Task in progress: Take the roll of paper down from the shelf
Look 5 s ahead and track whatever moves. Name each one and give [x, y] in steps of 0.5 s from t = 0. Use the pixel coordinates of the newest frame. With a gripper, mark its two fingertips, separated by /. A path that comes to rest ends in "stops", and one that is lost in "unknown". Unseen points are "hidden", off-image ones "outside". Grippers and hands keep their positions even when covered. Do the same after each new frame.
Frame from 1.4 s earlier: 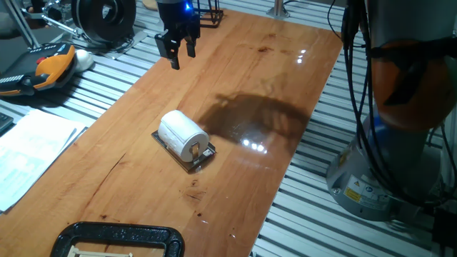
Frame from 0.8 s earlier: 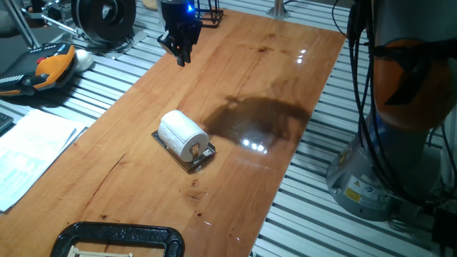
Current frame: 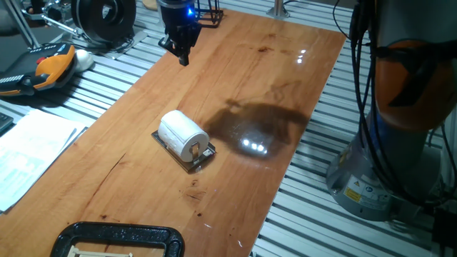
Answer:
gripper: [185, 63]/[185, 63] [185, 62]/[185, 62] [185, 61]/[185, 61] [183, 63]/[186, 61] [176, 78]/[185, 73] [167, 93]/[177, 89] [150, 112]/[169, 104] [150, 116]/[177, 105] [156, 113]/[185, 98] stops

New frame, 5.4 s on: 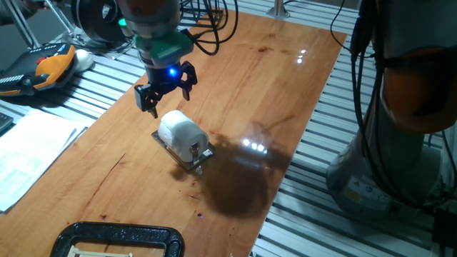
white paper roll: [184, 136] [183, 137] [183, 138] [183, 138] [182, 139] [179, 138] [173, 134] [166, 129] [159, 119] [156, 109] [156, 101]
metal paper roll holder: [184, 146] [183, 146] [183, 146] [183, 146] [181, 147] [179, 147] [179, 147] [179, 147] [179, 146] [180, 142] [180, 138]
gripper: [156, 115]/[186, 99] [160, 124]/[188, 109] [159, 131]/[186, 116] [161, 139]/[187, 123] [164, 141]/[185, 125] [164, 138]/[180, 125] [157, 134]/[174, 121] [150, 128]/[167, 116] [144, 118]/[160, 107] [142, 107]/[156, 98] [142, 98]/[156, 88]

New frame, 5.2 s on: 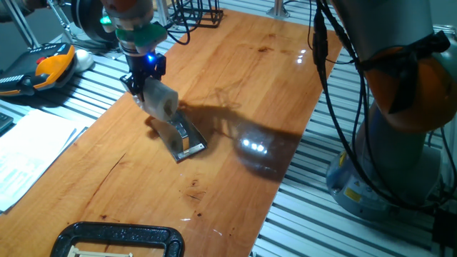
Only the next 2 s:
white paper roll: [156, 98] [156, 100] [155, 98] [160, 86] [167, 81]
gripper: [143, 99]/[156, 89] [143, 100]/[156, 91] [144, 94]/[156, 85] [149, 86]/[160, 76] [159, 84]/[167, 74]

